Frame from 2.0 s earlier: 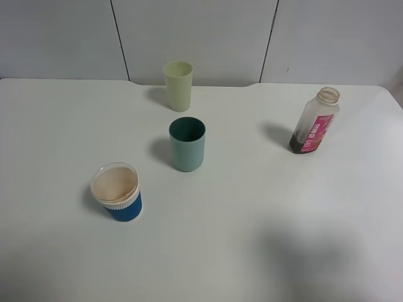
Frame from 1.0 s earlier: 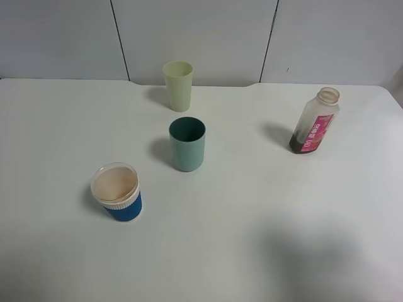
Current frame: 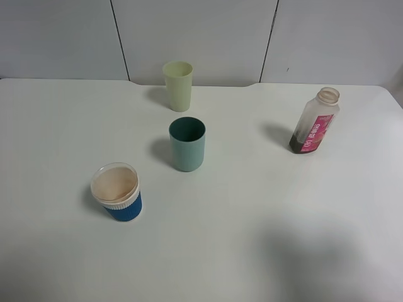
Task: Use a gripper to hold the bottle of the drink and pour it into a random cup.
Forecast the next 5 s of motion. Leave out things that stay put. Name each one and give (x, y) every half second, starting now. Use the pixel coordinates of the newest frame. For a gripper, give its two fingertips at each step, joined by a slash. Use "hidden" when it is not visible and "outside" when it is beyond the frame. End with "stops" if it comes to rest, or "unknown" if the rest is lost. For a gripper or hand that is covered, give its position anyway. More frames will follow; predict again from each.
black robot gripper: outside outside outside outside outside outside (331, 180)/(336, 146) (316, 186)/(322, 168) (318, 192)/(332, 184) (310, 180)/(327, 175) (300, 181)/(322, 171)

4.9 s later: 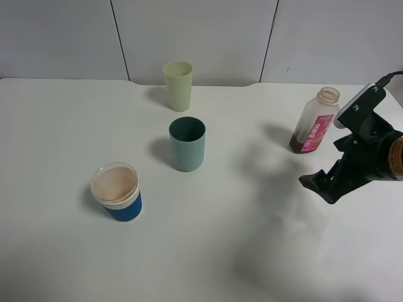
black robot gripper: (300, 179)/(322, 171) (301, 185)/(324, 174) (329, 174)/(348, 164) (333, 169)/(352, 158) (333, 162)/(353, 150) (332, 153)/(350, 141) (327, 146)/(346, 133) (317, 142)/(336, 127) (307, 137)/(326, 121) (299, 132)/(319, 115) (295, 133)/(315, 115)

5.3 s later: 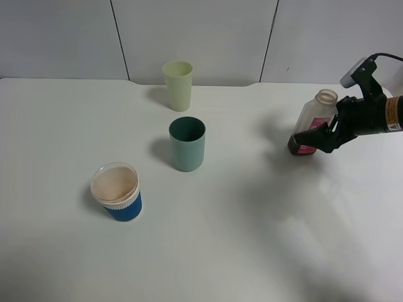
clear drink bottle with pink label: (312, 123) (306, 127) (301, 128) (298, 126) (293, 121) (279, 111) (250, 88) (234, 63) (233, 59) (221, 60) (226, 61)
black robot gripper: (294, 137)/(314, 118) (292, 138)/(310, 120) (295, 136)/(308, 121) (297, 134)/(307, 119) (291, 129)/(301, 115) (275, 118)/(286, 105) (245, 95)/(257, 83) (218, 68)/(240, 58) (210, 67)/(242, 56) (198, 85)/(232, 57) (212, 89)/(236, 50)

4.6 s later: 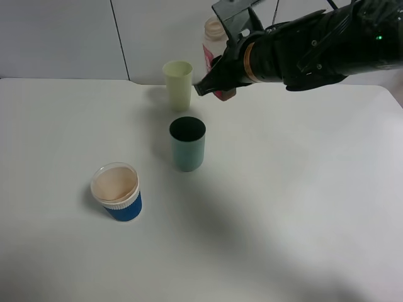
clear drink bottle with pink label: (220, 60) (227, 61) hidden hidden hidden (220, 82) (220, 81) (219, 78) (219, 76) (217, 76) (215, 75)
black robot gripper: (197, 87)/(230, 57) (214, 90)/(237, 49) (228, 91)/(240, 43) (230, 92)/(236, 44) (223, 104)/(222, 56) (222, 106)/(214, 59) (225, 104)/(211, 59) (227, 102)/(209, 58) (228, 100)/(208, 57) (227, 99)/(205, 58) (227, 98)/(201, 59)

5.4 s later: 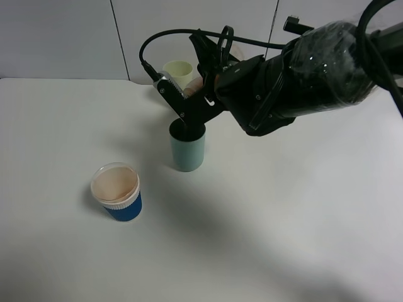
clear drink bottle with pink label: (215, 75) (215, 75) (215, 75) (215, 75) (213, 73) (209, 68) (207, 65) (204, 61) (203, 59) (202, 56) hidden
black robot gripper: (227, 98)/(201, 59) (227, 98)/(201, 59) (228, 97)/(200, 59) (228, 97)/(200, 59) (227, 95)/(197, 57) (224, 90)/(191, 55) (223, 85)/(187, 52) (221, 81)/(183, 48) (217, 80)/(186, 43) (214, 80)/(190, 36) (204, 81)/(214, 33)

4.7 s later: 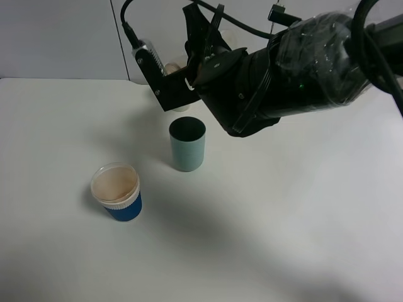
clear drink bottle with pink label: (201, 55) hidden hidden (259, 61) (269, 81) (265, 106) (264, 111) (263, 111) (260, 111) stops
black robot gripper: (212, 80)/(192, 34) (204, 81)/(226, 34) (225, 76)/(251, 41) (243, 82)/(269, 57) (259, 103)/(278, 81) (254, 121)/(271, 104) (253, 125)/(269, 108) (253, 127)/(268, 111) (252, 128)/(266, 114) (251, 128)/(265, 117) (255, 123)/(269, 110)

